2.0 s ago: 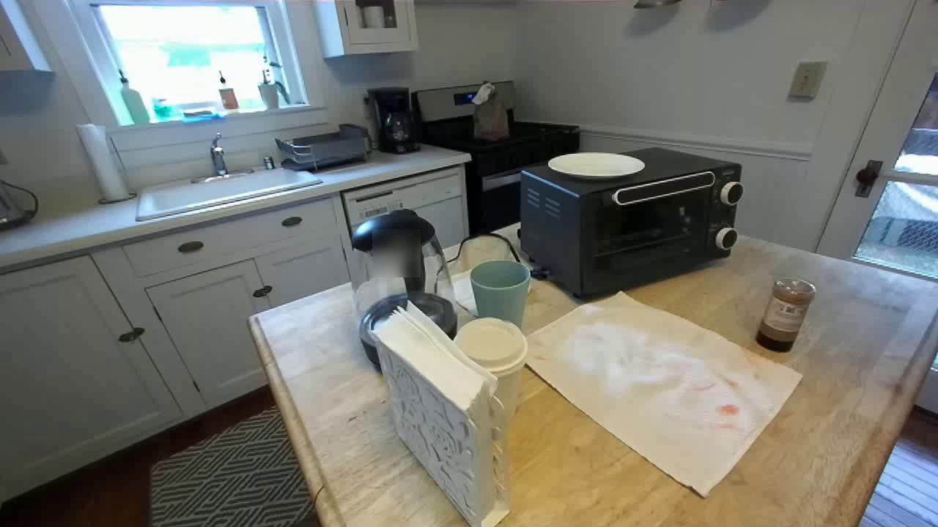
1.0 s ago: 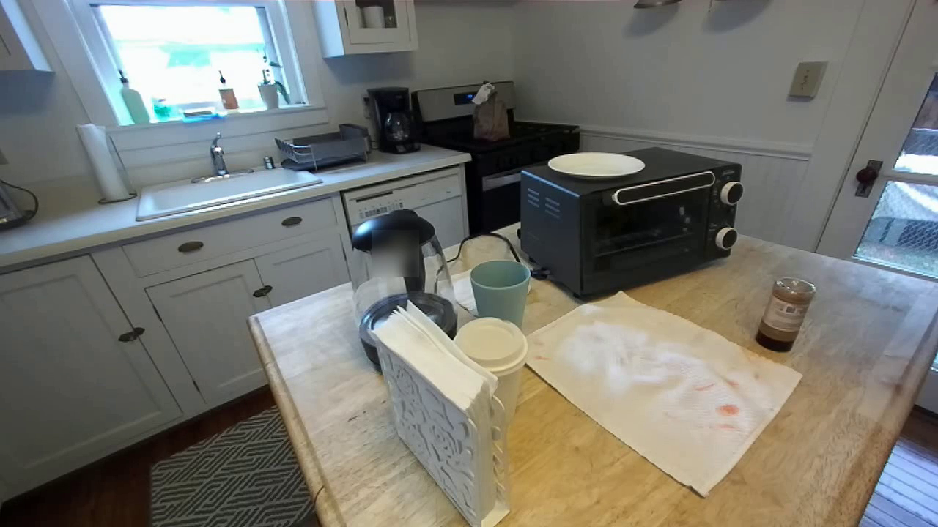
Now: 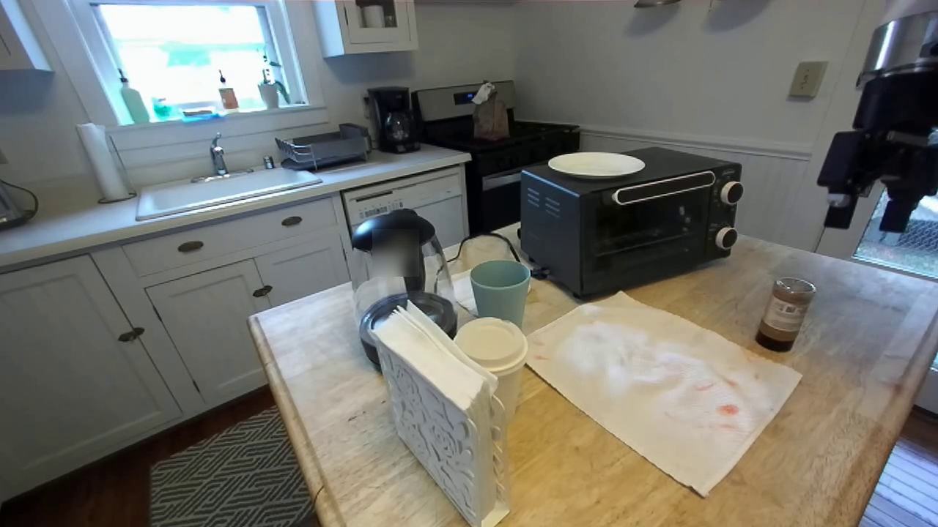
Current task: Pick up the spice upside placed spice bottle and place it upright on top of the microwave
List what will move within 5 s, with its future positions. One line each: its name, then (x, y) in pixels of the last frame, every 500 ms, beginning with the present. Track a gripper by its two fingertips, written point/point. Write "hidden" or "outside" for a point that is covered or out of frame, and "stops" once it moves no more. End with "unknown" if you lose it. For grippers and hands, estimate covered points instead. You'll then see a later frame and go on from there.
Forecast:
spice bottle with black cap: (784, 315) (784, 315) (784, 315) (784, 315) (784, 315) (783, 314) (776, 308) (761, 297) (751, 298) (747, 307) (750, 309)
gripper: (891, 231)/(839, 229) (874, 273)/(812, 275) (853, 293)/(789, 292) (832, 296)/(768, 291) (824, 303)/(761, 299) (806, 315)/(773, 314) (798, 310)/(765, 307) (776, 303)/(743, 297) (762, 296)/(730, 288) (772, 305)/(729, 294) (803, 322)/(735, 310)

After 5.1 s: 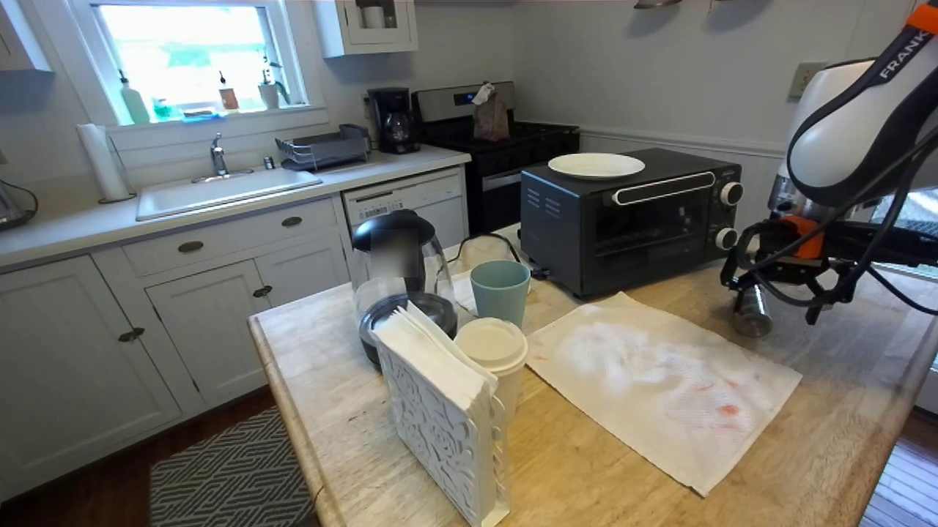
spice bottle with black cap: (750, 309) (743, 308) (743, 309) (737, 307) (758, 299) (806, 259) (806, 227) (803, 195) (795, 166) (784, 139) (770, 123)
gripper: (805, 320)/(737, 310) (788, 302)/(726, 293) (756, 297)/(700, 286) (745, 302)/(711, 296) (764, 294)/(734, 288) (817, 259)/(784, 251) (815, 182)/(786, 171) (814, 175)/(785, 164) (813, 167)/(785, 156) (803, 126)/(777, 115) (793, 96)/(768, 85)

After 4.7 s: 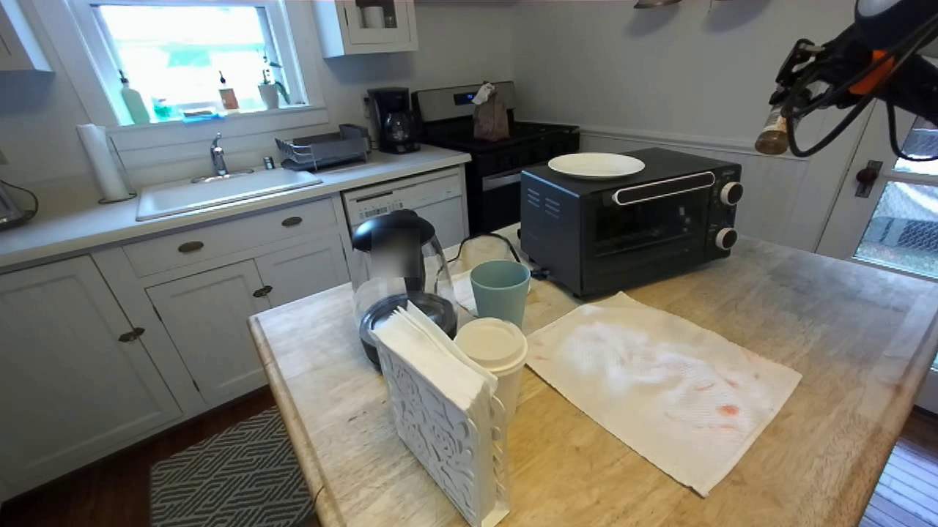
spice bottle with black cap: (778, 126) (762, 120) (746, 113) (730, 113) (718, 120) (714, 129) stops
gripper: (797, 111)/(772, 100) (790, 89)/(764, 79) (766, 79)/(740, 75) (746, 90)/(720, 88) (729, 98)/(704, 96) (729, 113)/(704, 112) (724, 109)/(699, 108) (727, 113)/(702, 113) (749, 109)/(702, 109) (772, 93)/(724, 91) (783, 87)/(734, 85)

